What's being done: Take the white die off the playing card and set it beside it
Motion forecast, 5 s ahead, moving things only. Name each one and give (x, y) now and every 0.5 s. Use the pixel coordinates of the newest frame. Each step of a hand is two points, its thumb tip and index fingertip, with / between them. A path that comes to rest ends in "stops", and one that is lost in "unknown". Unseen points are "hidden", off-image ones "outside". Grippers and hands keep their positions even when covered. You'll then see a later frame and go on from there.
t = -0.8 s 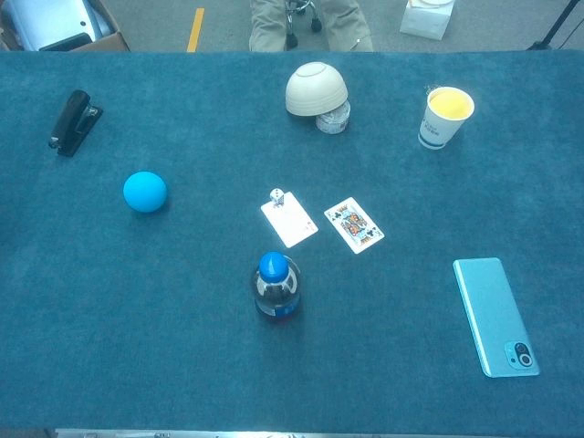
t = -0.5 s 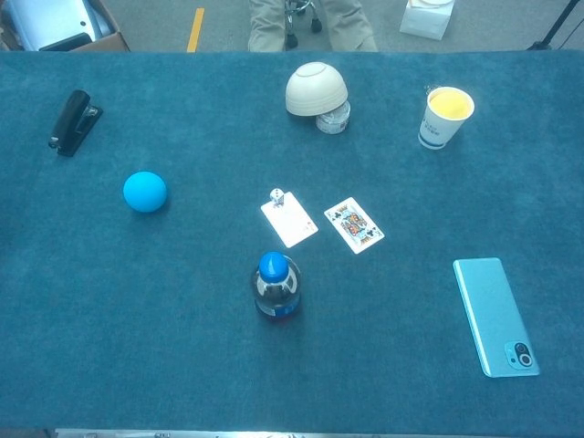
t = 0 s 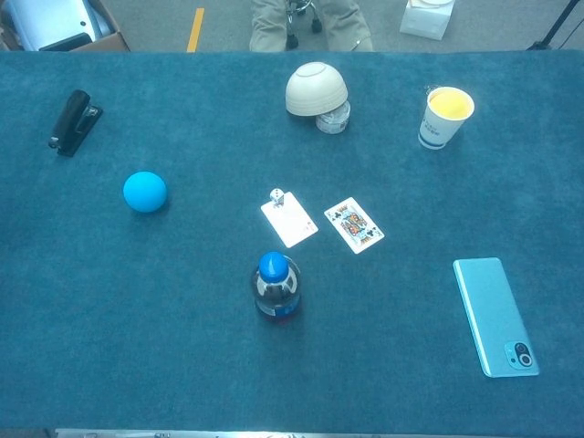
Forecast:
white die: (277, 196) (277, 196) (277, 196) (277, 196) (277, 196) (277, 196) (277, 196) (271, 193) (262, 190) (256, 190) (255, 190)
robot hand: outside (31, 130)/(95, 100) (78, 148)/(141, 127) (143, 177)/(201, 166) (190, 194)/(240, 187) (226, 200)/(271, 195) (249, 203)/(290, 199) (245, 200)/(283, 196) (232, 193)/(270, 189) (224, 186)/(264, 182) (232, 190)/(270, 186)

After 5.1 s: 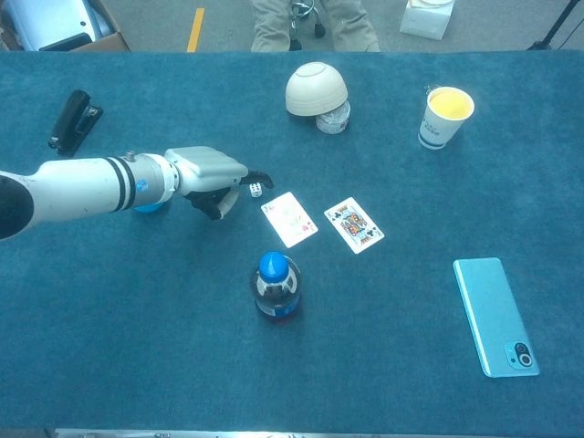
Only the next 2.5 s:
white die: (255, 190) (253, 189) (240, 193) stops
robot hand: (235, 191)/(272, 187) (223, 191)/(261, 186) (204, 193)/(244, 187) (178, 155)/(223, 142) (58, 102)/(108, 69) outside

